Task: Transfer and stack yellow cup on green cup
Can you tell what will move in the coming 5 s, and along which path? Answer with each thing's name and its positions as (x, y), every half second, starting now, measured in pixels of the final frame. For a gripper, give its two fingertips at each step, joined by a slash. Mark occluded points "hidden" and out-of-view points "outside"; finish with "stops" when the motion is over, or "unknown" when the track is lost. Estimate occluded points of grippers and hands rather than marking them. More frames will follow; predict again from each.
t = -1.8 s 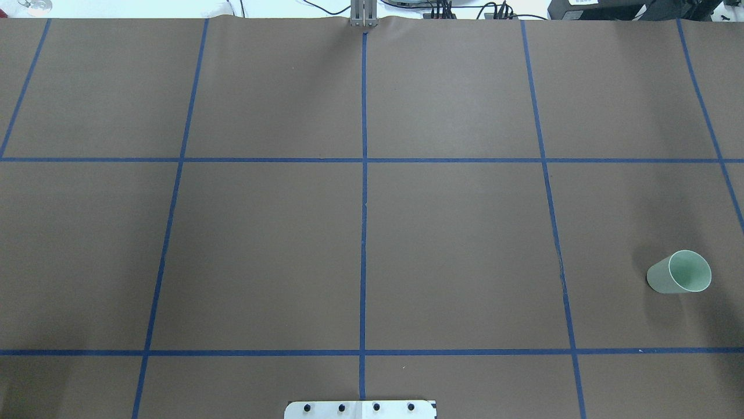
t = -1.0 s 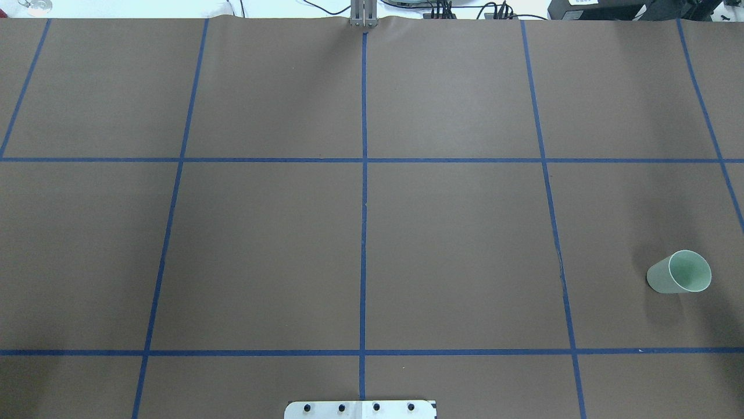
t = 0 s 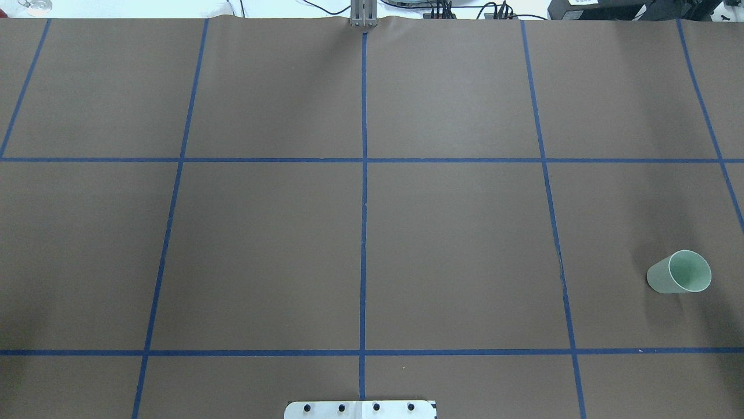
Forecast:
yellow cup: hidden hidden hidden hidden hidden (10, 170) (137, 144) (266, 150) (362, 172) (389, 196) (400, 213)
robot's left gripper: outside outside outside outside outside outside/(22, 178) (147, 144)/(177, 143) (293, 134)/(322, 146) (367, 172)/(391, 192) (391, 194)/(412, 218) (399, 211)/(420, 236)
robot's right gripper: outside outside outside outside outside outside (743, 160)/outside (671, 144)/(714, 140) (578, 149)/(622, 151) (486, 173)/(531, 176) (450, 186)/(495, 187)

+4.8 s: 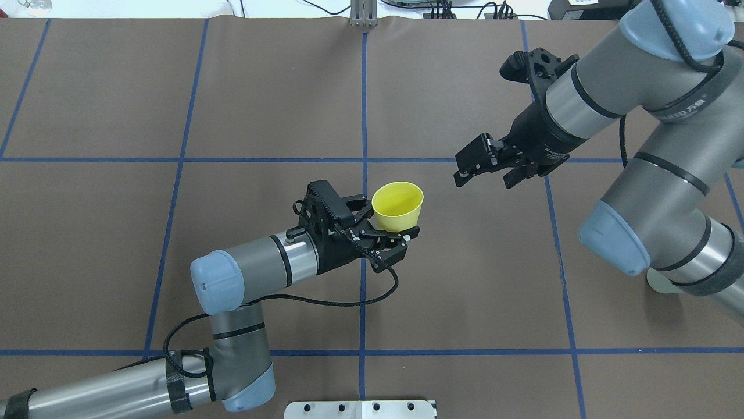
yellow cup: (398, 207) (405, 222) (419, 222) (428, 222) (438, 225) (445, 227) (444, 227) (443, 227) (445, 227) (450, 229) (513, 216)
robot's left gripper: (397, 205)/(419, 230) (406, 219)/(427, 245) (424, 217)/(446, 244) (427, 215)/(448, 243) (437, 214)/(458, 245) (440, 215)/(459, 247) (440, 215)/(459, 247) (437, 216)/(456, 248) (438, 217)/(457, 249) (439, 221)/(463, 263) (439, 224)/(466, 270)
robot's right gripper: (458, 182)/(504, 183) (432, 197)/(478, 196) (420, 216)/(466, 214) (423, 220)/(468, 218) (429, 221)/(473, 219) (435, 225)/(479, 224) (438, 232)/(475, 231) (442, 234)/(470, 232) (448, 235)/(462, 235) (461, 233)/(464, 233) (497, 208)/(499, 208)

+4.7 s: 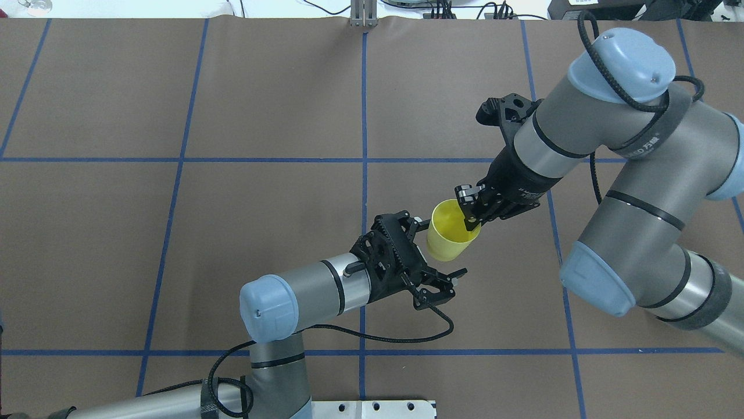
yellow cup: (452, 229) (549, 208) (645, 187) (675, 210) (709, 246) (714, 258) (710, 260) (707, 259) (696, 265) (688, 270) (688, 270)
robot's left gripper: (438, 224)/(465, 270) (438, 222)/(466, 268) (427, 205)/(458, 247) (424, 199)/(456, 241) (424, 199)/(457, 240) (423, 199)/(456, 241) (421, 198)/(455, 239) (420, 197)/(454, 237) (420, 197)/(454, 237) (381, 186)/(413, 221) (297, 146)/(329, 167)
robot's right gripper: (468, 227)/(470, 227) (536, 192)/(538, 193) (666, 192)/(668, 192) outside outside (740, 263)/(743, 263) (732, 262)/(734, 262) (729, 260)/(731, 261) (720, 259)/(739, 262) (703, 246)/outside (692, 215)/(741, 221)

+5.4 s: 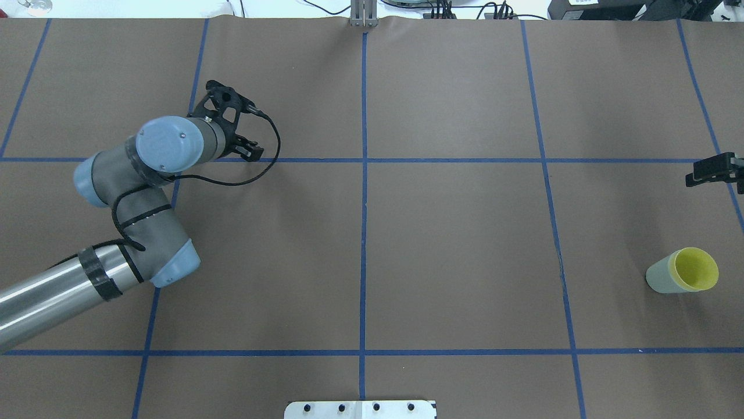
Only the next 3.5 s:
robot's left gripper: (217, 125)/(253, 145) (114, 107)/(156, 119) outside/(13, 103) outside outside outside outside outside
robot's right gripper: (689, 183)/(737, 189) (702, 154)/outside (715, 138)/outside (716, 124)/outside (730, 121)/outside outside outside outside

